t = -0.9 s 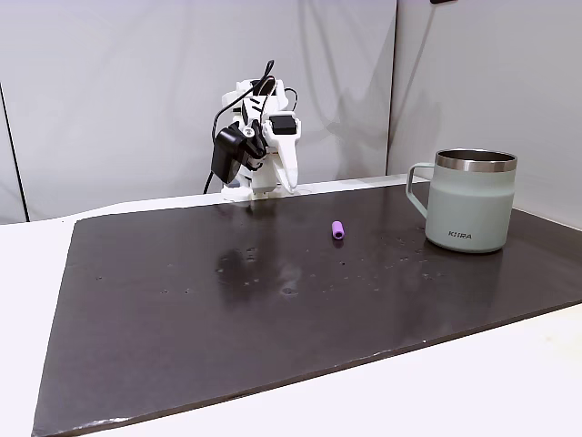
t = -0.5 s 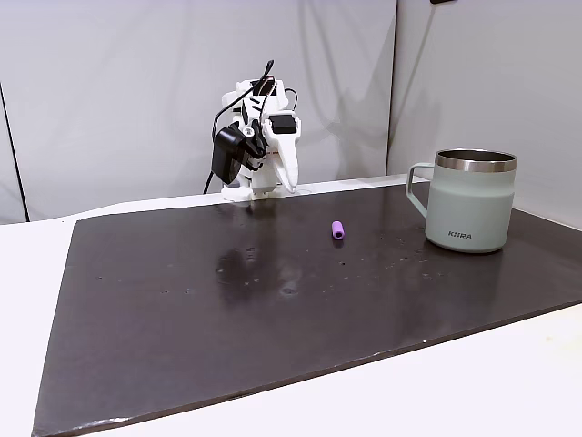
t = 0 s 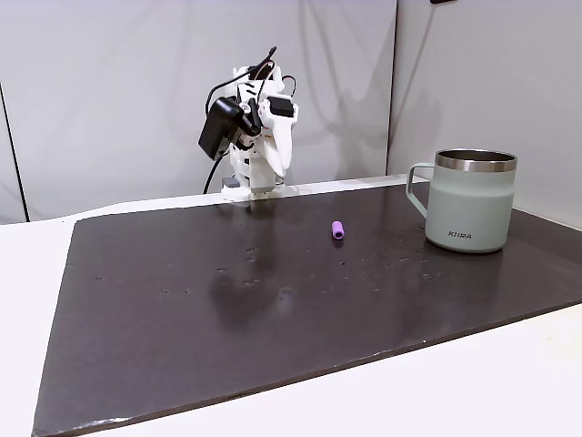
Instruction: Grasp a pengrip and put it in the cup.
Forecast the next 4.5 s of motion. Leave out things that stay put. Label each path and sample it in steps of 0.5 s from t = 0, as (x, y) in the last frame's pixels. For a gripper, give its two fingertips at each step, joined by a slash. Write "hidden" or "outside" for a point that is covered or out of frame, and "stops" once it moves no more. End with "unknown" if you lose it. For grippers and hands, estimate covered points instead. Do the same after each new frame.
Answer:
purple pen grip: (337, 230) (337, 230) (337, 230) (337, 230) (337, 229) (342, 209) (383, 137) (436, 120) (475, 121) (486, 138)
white robot gripper: (281, 176)/(286, 171) (304, 175)/(320, 168) (312, 195)/(330, 191) (321, 214)/(340, 213) (327, 230)/(347, 231) (334, 211)/(350, 210) (376, 142)/(394, 138) (429, 126)/(447, 120) (467, 121)/(489, 111) (476, 128)/(503, 114)

